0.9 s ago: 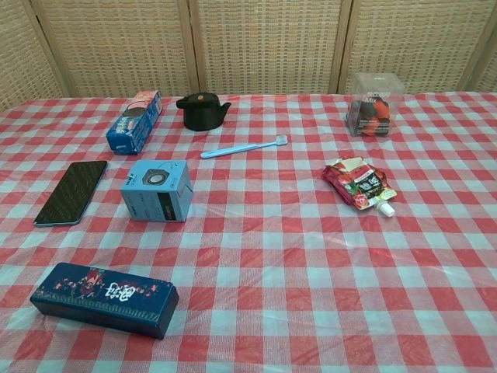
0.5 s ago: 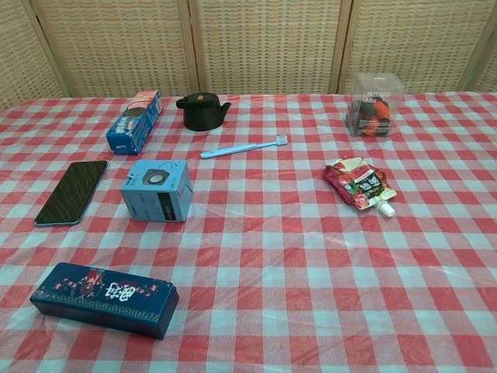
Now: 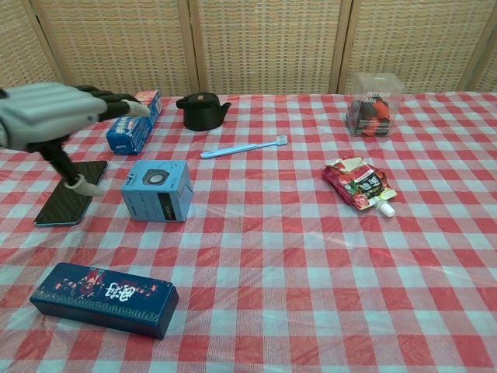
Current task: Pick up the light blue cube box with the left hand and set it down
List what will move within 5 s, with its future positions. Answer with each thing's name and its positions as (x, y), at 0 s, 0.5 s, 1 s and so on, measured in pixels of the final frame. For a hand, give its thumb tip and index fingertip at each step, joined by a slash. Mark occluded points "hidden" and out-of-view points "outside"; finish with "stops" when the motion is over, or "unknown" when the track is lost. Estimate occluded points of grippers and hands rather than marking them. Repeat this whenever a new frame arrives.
light blue cube box: (158, 190) (158, 190) (158, 190) (158, 185) (181, 154) (181, 146) (179, 168) (176, 187) (172, 191) stops
five-fingered robot hand: (102, 193)/(148, 113) (149, 206)/(200, 140) (155, 206)/(206, 144) (159, 201)/(188, 154) (180, 163)/(191, 120) (177, 149)/(181, 112) (173, 171)/(178, 124) (159, 184)/(170, 118) (143, 183)/(171, 102) (151, 201)/(203, 128) (167, 214)/(223, 151)

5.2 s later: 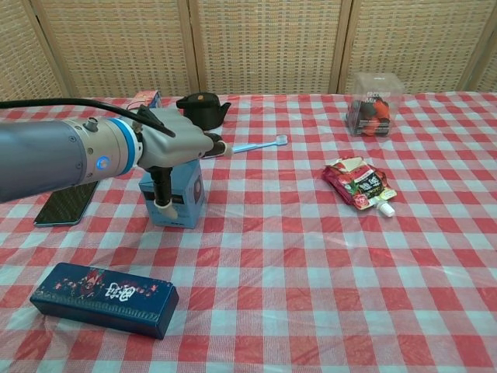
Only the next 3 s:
light blue cube box: (172, 191) (172, 192) (173, 176) (174, 150) (169, 178) (170, 193) (170, 193)
five-fingered robot hand: (175, 216)/(231, 155) (179, 213)/(202, 174) (186, 195)/(200, 155) (178, 151)/(183, 121) (170, 176)/(174, 148) (154, 171)/(158, 99) (53, 147)/(59, 54)

